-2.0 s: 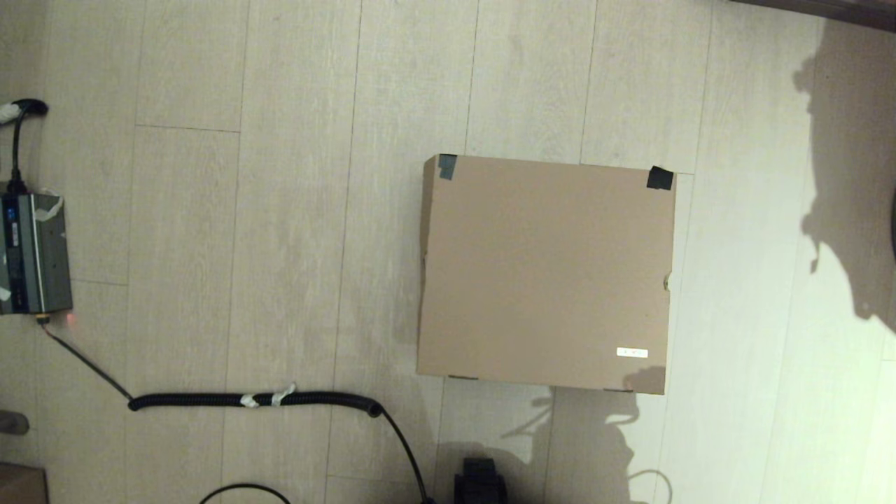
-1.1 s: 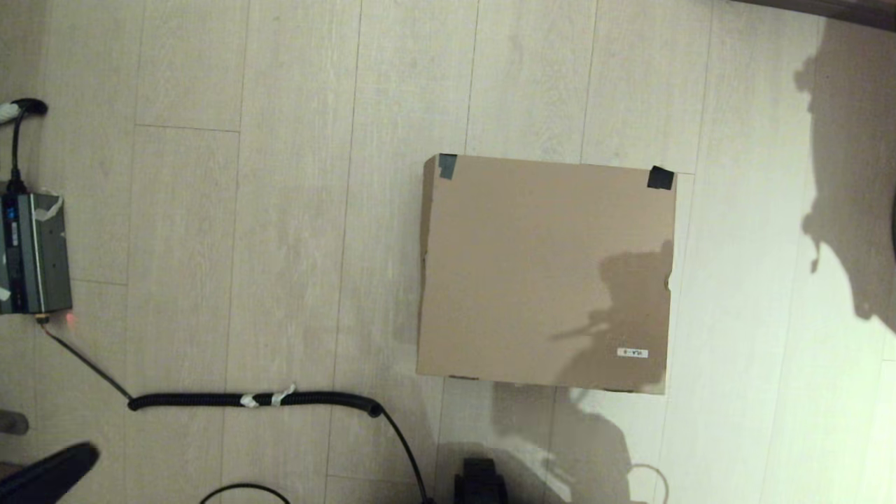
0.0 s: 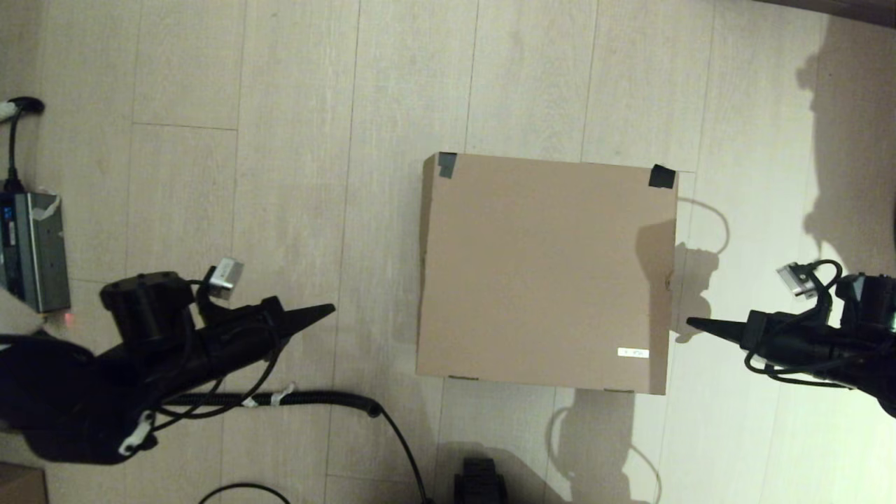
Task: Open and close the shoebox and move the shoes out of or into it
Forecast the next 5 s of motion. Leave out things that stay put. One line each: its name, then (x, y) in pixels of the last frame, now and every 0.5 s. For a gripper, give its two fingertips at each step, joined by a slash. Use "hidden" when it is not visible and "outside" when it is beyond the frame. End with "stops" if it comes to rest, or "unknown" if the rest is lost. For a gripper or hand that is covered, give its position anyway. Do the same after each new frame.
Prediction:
brown cardboard shoebox: (546, 273) (546, 273) (546, 273) (553, 274) (585, 263) (569, 228) (534, 186) (525, 175) stops
robot's left gripper: (330, 311)/(330, 310) (362, 311)/(363, 310) (376, 320)/(376, 320) (375, 330)/(376, 329) (355, 306)/(356, 305) (368, 293)/(368, 292) (423, 266)/(424, 266) (393, 285)/(395, 286) (346, 266)/(349, 267) (313, 275)/(315, 275) (313, 251)/(315, 251)
robot's right gripper: (696, 327)/(697, 327) (661, 347)/(661, 348) (653, 329)/(653, 330) (667, 305)/(667, 306) (693, 261)/(692, 262) (737, 140)/(736, 142) (735, 99)/(733, 102) (721, 175)/(722, 176) (737, 193)/(739, 194) (692, 250)/(694, 250) (648, 301)/(650, 301)

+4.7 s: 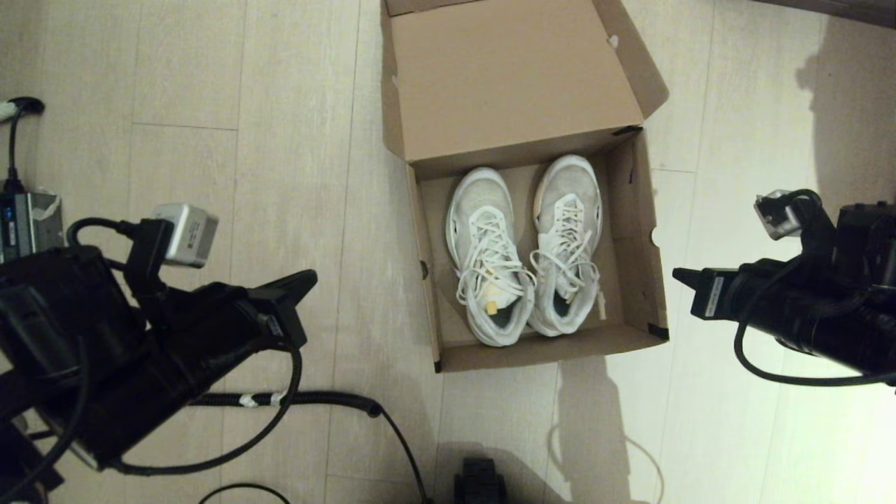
brown cardboard shoebox: (525, 175) (533, 179) (542, 182) (548, 185) stops
white sneaker: (489, 258) (493, 263) (497, 269) (500, 273) stops
white sneaker: (567, 245) (571, 254) (574, 263) stops
robot's left gripper: (308, 265)/(311, 265) (316, 253)/(318, 254) (321, 253)/(323, 253) (322, 257)/(324, 257) (319, 272)/(321, 272) (320, 287)/(322, 288) (322, 284)/(324, 284) (320, 290)/(322, 291) (316, 296)/(318, 296) (314, 306)/(316, 306) (303, 308)/(306, 308)
robot's right gripper: (678, 275)/(680, 275) (639, 324)/(641, 323) (617, 344)/(619, 344) (618, 371)/(620, 370) (633, 318)/(635, 318) (649, 330)/(658, 329) (568, 313)/(606, 304) (526, 331)/(575, 314) (512, 332)/(566, 313) (506, 328)/(561, 309) (514, 323)/(547, 313)

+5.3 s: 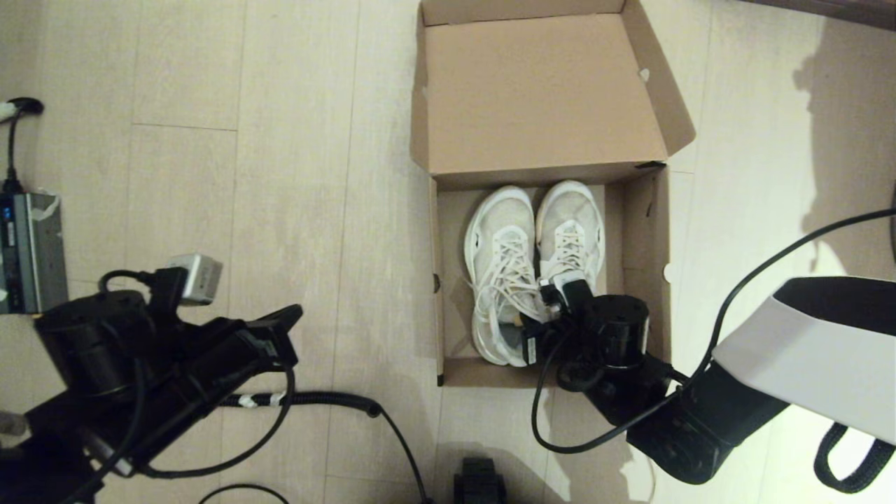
white sneaker: (504, 277) (509, 280) (535, 277) (598, 221) (730, 156) (825, 152) (770, 163) (715, 171) stops
white sneaker: (568, 270) (575, 274) (606, 266) (690, 219) (820, 176) (885, 181) (844, 177) (775, 177) (766, 189) stops
robot's left gripper: (294, 303)/(296, 304) (268, 286)/(271, 286) (242, 272)/(245, 272) (221, 337)/(223, 337) (183, 346)/(185, 345) (174, 344)/(176, 343) (187, 323)/(189, 323) (195, 332)/(197, 332) (209, 335)/(211, 335) (281, 311)/(284, 311) (303, 318)/(305, 318)
robot's right gripper: (522, 319)/(539, 314) (534, 314)/(552, 308) (569, 308)/(588, 301) (634, 257)/(656, 253) (791, 188)/(817, 191) outside (804, 195)/(829, 198) (748, 197)/(771, 199) (741, 202)/(799, 207) (763, 208)/(808, 211) (716, 246)/(718, 246)

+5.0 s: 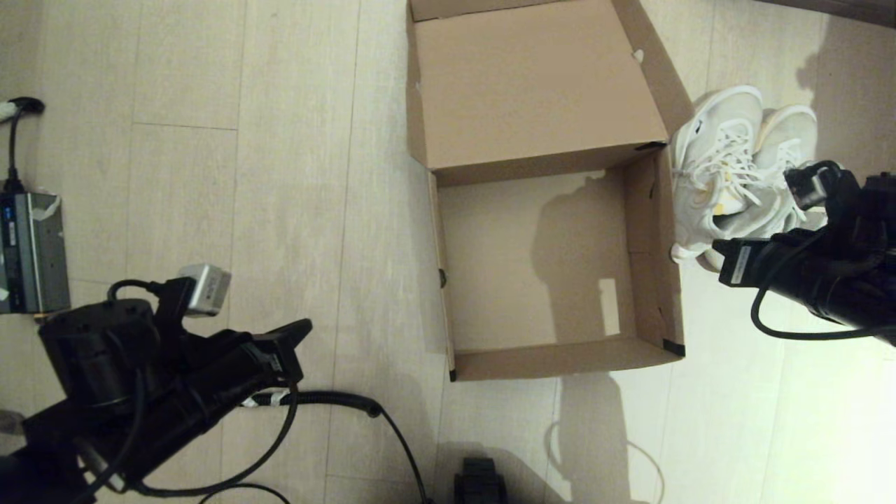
robot's left gripper: (303, 318)/(305, 318) (298, 316)/(301, 316) (295, 310)/(297, 310) (296, 308)/(298, 308) (290, 313)/(292, 313) (287, 321)/(290, 321) (276, 341)/(278, 341) (269, 338)/(272, 338) (273, 334)/(275, 334) (276, 339)/(278, 339) (277, 342)/(279, 342)
robot's right gripper: (716, 246)/(718, 246) (670, 274)/(672, 274) (641, 311)/(643, 311) (628, 363)/(630, 362) (616, 391)/(618, 391) (627, 303)/(629, 302) (718, 250)/(720, 251) (765, 228)/(772, 229) (760, 190)/(811, 198) (732, 207)/(789, 222) (735, 202)/(767, 210)

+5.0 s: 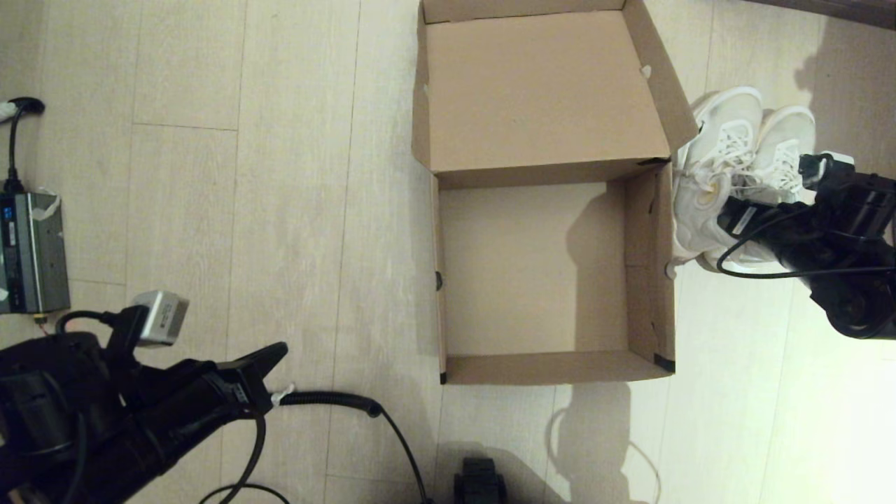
white sneaker: (717, 174) (733, 163) (785, 152) (835, 193) (791, 269) (701, 266) (646, 273) (591, 280) (541, 284) (521, 275) (513, 269)
white sneaker: (766, 190) (794, 178) (834, 167) hidden hidden (733, 257) (688, 265) (642, 273) (600, 278) (587, 266) (582, 261)
robot's left gripper: (277, 342)/(279, 342) (266, 333)/(268, 333) (237, 362)/(239, 362) (241, 363)/(244, 363) (250, 358)/(252, 359) (260, 351)/(263, 351) (272, 341)/(274, 341) (274, 342)/(276, 342) (274, 345)/(276, 345) (274, 353)/(277, 353) (275, 353)/(277, 353)
robot's right gripper: (735, 202)/(767, 210) (774, 187)/(790, 191) (867, 158)/(887, 163) outside (856, 272)/(869, 276) (746, 264)/(756, 265) (688, 280)/(701, 279) (629, 290)/(642, 290) (592, 286)/(605, 284) (578, 286)/(595, 284) (570, 282)/(619, 276)

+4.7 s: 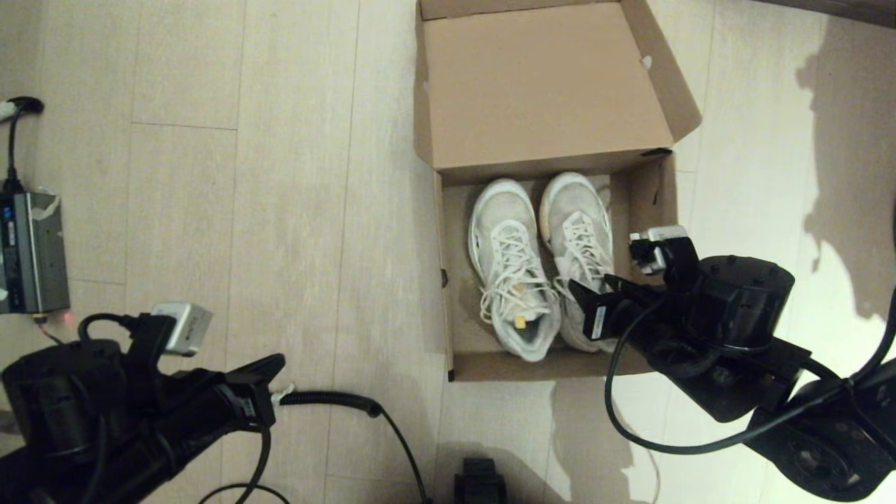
brown cardboard shoebox: (553, 182) (553, 182) (553, 182) (553, 182) (553, 182) (553, 182) (559, 187) (569, 197) stops
white sneaker: (581, 260) (583, 261) (584, 262) (584, 262) (584, 262) (584, 262) (585, 269) (588, 282) stops
robot's left gripper: (275, 353)/(277, 354) (286, 349)/(288, 349) (323, 326)/(325, 326) (326, 325)/(328, 325) (334, 313)/(337, 314) (334, 317)/(336, 317) (330, 311)/(332, 311) (326, 309)/(328, 309) (323, 321)/(325, 321) (323, 248)/(325, 248) (358, 205)/(360, 204)
robot's right gripper: (570, 287)/(605, 282) (604, 257)/(664, 254) (709, 226)/(766, 233) (682, 284)/(685, 284) (650, 326)/(652, 326) (634, 348)/(636, 348) (636, 391)/(638, 391) (630, 383)/(632, 382) (671, 359)/(674, 359) (765, 252)/(768, 252) (777, 197)/(779, 198)

